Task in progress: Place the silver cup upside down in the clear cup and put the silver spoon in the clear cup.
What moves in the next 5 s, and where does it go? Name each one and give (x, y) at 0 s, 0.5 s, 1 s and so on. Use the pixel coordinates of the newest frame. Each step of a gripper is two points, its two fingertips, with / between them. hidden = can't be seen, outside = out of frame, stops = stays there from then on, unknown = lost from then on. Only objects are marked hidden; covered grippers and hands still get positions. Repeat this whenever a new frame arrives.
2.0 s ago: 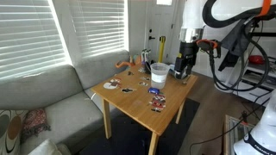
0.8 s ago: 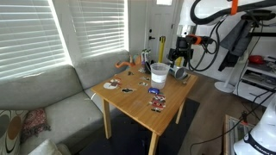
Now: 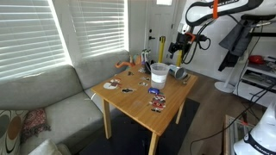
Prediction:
silver cup: (177, 72) (177, 72) (177, 72) (177, 72) (177, 72) (177, 72) (177, 72) (178, 72) (178, 69) (177, 61) (176, 54)
gripper: (182, 58)/(171, 58) (182, 58)/(171, 58) (182, 61)/(173, 62) (180, 64)/(172, 64) (178, 65)/(170, 66) (178, 65)/(170, 66) (178, 67)/(170, 68) (178, 69)/(170, 70) (179, 71)/(172, 72) (178, 69)/(170, 69) (176, 56)/(168, 56)

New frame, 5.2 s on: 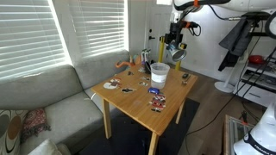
silver cup: (176, 51) (170, 47) (162, 51) (163, 52) (163, 54) (162, 56) (160, 58) (160, 60) (160, 61) (160, 62) (159, 64)
gripper: (176, 49)/(168, 50) (168, 41)/(161, 43) (161, 44)/(155, 47) (160, 42)/(154, 45) (160, 44)/(154, 48) (161, 47)/(156, 51) (159, 49)/(154, 53) (159, 49)/(154, 55) (159, 50)/(154, 57) stops

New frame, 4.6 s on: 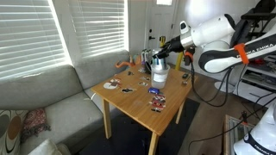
silver cup: (160, 62) (159, 64) (159, 65) (157, 66) (154, 67) stops
clear plastic cup: (160, 76) (159, 76) (159, 75) (156, 75) (154, 75) stops
gripper: (158, 50)/(153, 57) (158, 52)/(153, 59) (158, 54)/(153, 61) (157, 55)/(151, 61) (154, 56)/(148, 62) (152, 55)/(145, 61) (151, 48)/(144, 53) (156, 46)/(148, 50) (173, 45)/(166, 48) (184, 54)/(178, 59) (186, 65)/(183, 72)

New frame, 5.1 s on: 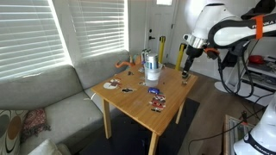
silver spoon: (186, 80) (186, 80) (186, 80) (186, 80) (186, 80) (186, 80) (186, 81) (186, 79) (186, 75) (188, 69) (189, 62)
gripper: (187, 68)/(184, 75) (188, 72)/(186, 81) (188, 75)/(186, 84) (189, 75)/(186, 84) (189, 77)/(185, 86) (186, 81)/(184, 85) (184, 81)/(183, 85) (183, 81)/(183, 82) (183, 76)/(183, 76) (186, 70)/(186, 70) (187, 64)/(186, 64)

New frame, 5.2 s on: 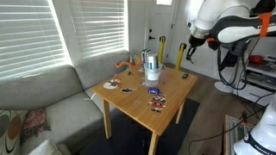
silver cup: (152, 66) (152, 66) (152, 66) (152, 66) (152, 66) (152, 66) (152, 66) (154, 66) (156, 65) (155, 63) (156, 61)
clear plastic cup: (153, 74) (153, 74) (153, 74) (153, 74) (153, 74) (153, 74) (153, 74) (155, 73) (157, 71) (156, 69) (156, 68)
silver spoon: (190, 60) (186, 54) (176, 55) (173, 53) (168, 54) (163, 55) (158, 56) (157, 59) (156, 62) (157, 61) (159, 57)
gripper: (188, 58)/(188, 58) (186, 49)/(185, 49) (176, 49)/(176, 49) (173, 46)/(173, 46) (168, 46)/(168, 46) (164, 46)/(164, 46) (159, 48)/(159, 48) (157, 52)/(157, 52) (157, 55)/(157, 55) (158, 54)/(158, 54) (160, 49)/(160, 49)

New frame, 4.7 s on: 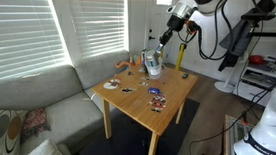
silver cup: (153, 62) (158, 61) (164, 60) (166, 60) (168, 61) (170, 61) (170, 60) (169, 60) (170, 60) (171, 61) (174, 60)
clear plastic cup: (154, 68) (158, 68) (162, 68) (164, 68) (167, 68) (169, 68) (168, 67) (168, 67) (169, 67) (170, 67) (172, 67)
silver spoon: (157, 59) (161, 56) (162, 55) (163, 54) (165, 53) (167, 53) (168, 52) (169, 52) stops
gripper: (159, 51)/(158, 51) (161, 47)/(161, 47) (163, 46)/(163, 46) (164, 47)/(164, 47) (166, 45)/(166, 45) (168, 46)/(167, 45) (168, 44)/(168, 44) (171, 42)/(171, 42) (171, 45)/(171, 45) stops

